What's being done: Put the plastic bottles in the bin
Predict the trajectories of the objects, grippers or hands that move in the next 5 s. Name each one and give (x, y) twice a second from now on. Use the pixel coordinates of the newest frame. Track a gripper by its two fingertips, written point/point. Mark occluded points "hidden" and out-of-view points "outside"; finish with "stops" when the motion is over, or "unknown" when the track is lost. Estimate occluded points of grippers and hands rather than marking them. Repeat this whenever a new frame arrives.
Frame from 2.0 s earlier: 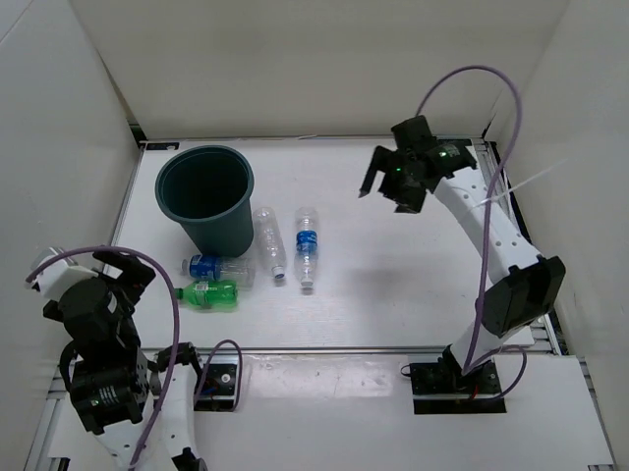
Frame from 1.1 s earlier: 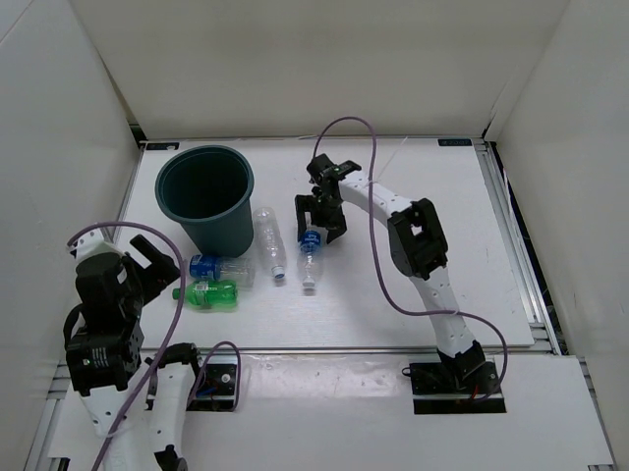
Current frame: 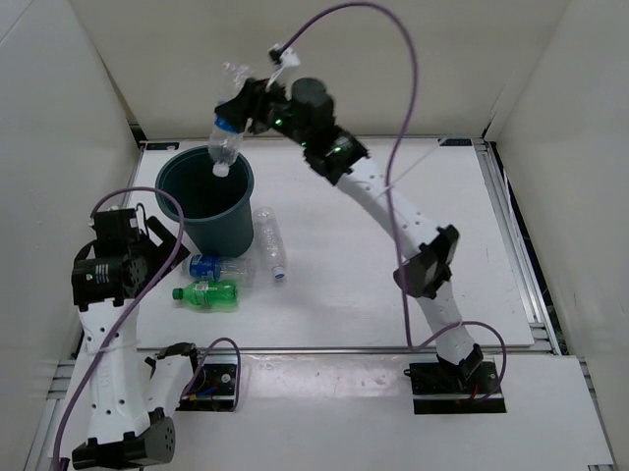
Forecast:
slim clear bottle with blue label: (228, 120) (192, 197) (205, 206) (214, 210) (225, 202) (227, 200) (226, 206) (224, 208) (228, 197) (220, 187) (218, 184)
clear unlabelled bottle: (270, 243) (270, 243) (270, 243) (270, 243) (271, 243) (273, 215) (260, 136) (221, 139) (203, 216) (199, 210) (198, 206)
green bottle: (208, 293) (208, 293) (208, 293) (208, 293) (208, 293) (208, 293) (208, 293) (208, 293) (208, 293) (205, 284) (201, 281)
robot's left gripper: (154, 281)/(184, 254) (165, 285)/(192, 257) (172, 290)/(189, 258) (157, 293)/(175, 259) (152, 302)/(172, 269) (158, 310)/(176, 275) (170, 308)/(186, 274) (171, 306)/(194, 276) (187, 311)/(205, 280) (203, 325)/(208, 292) (197, 302)/(198, 269)
robot's right gripper: (217, 109)/(235, 105) (212, 127)/(247, 118) (293, 165)/(319, 171) (269, 224)/(292, 231) (263, 238)/(282, 244) (288, 228)/(300, 233) (287, 140)/(298, 144) (210, 138)/(224, 133) (207, 165)/(239, 145) (237, 166)/(281, 138) (259, 197)/(301, 168)

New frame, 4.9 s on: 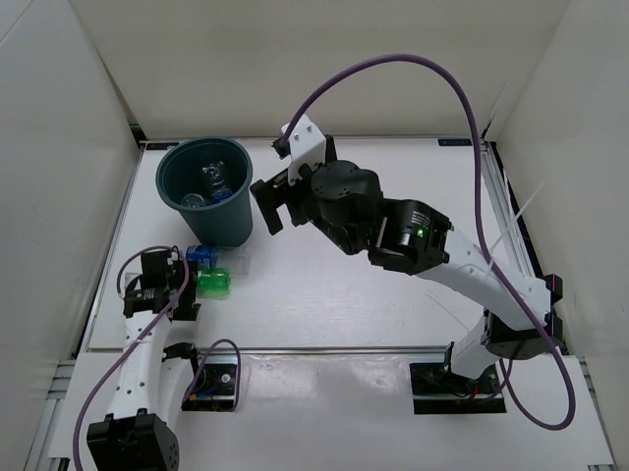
slim clear bottle with blue label: (218, 184) (218, 184) (218, 184) (218, 184) (222, 183) (231, 184) stops
clear unlabelled bottle: (198, 206) (198, 206) (198, 206) (198, 206) (204, 207) (211, 208) stops
green bottle: (201, 281) (201, 281) (194, 283) (161, 239) (170, 186) (210, 178) (218, 183) stops
wide clear bottle with blue label: (214, 258) (214, 258) (214, 258) (214, 258) (214, 258) (214, 258) (214, 258) (214, 259) (213, 263) (215, 279) (166, 216)
robot's left gripper: (197, 304)/(199, 271) (199, 300)/(201, 268) (203, 301)/(205, 277) (164, 256)/(169, 231) (147, 172)/(166, 148) (133, 189)/(158, 160) (186, 281)/(192, 249) (198, 276)/(202, 246) (202, 274)/(207, 246) (208, 285)/(210, 263) (161, 233)/(168, 211)
robot's right gripper: (259, 196)/(301, 168) (261, 189)/(303, 159) (266, 188)/(308, 158) (279, 187)/(319, 162) (285, 182)/(326, 160) (307, 180)/(349, 162) (310, 181)/(351, 164) (338, 176)/(380, 162) (353, 171)/(396, 159) (350, 175)/(392, 163) (344, 180)/(384, 169)

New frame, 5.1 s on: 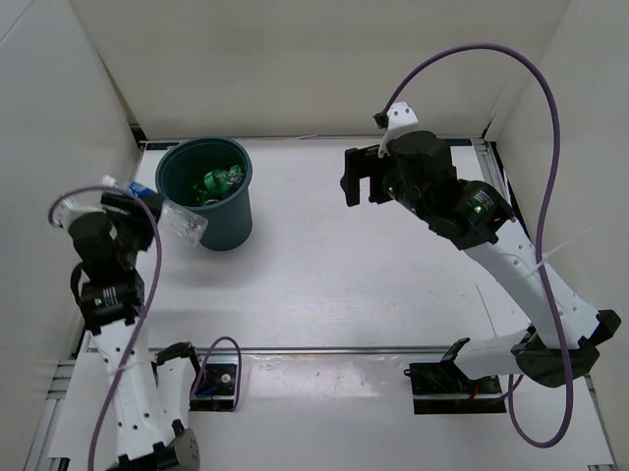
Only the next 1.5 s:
wide clear bottle with blue label: (159, 207) (159, 154) (197, 168) (206, 168)
robot's left gripper: (150, 216)/(158, 195) (143, 152)/(163, 135) (153, 149)/(186, 133) (116, 202)/(154, 182)
robot's right gripper: (343, 181)/(383, 170) (338, 183)/(378, 172) (347, 181)/(387, 171) (362, 179)/(398, 182)

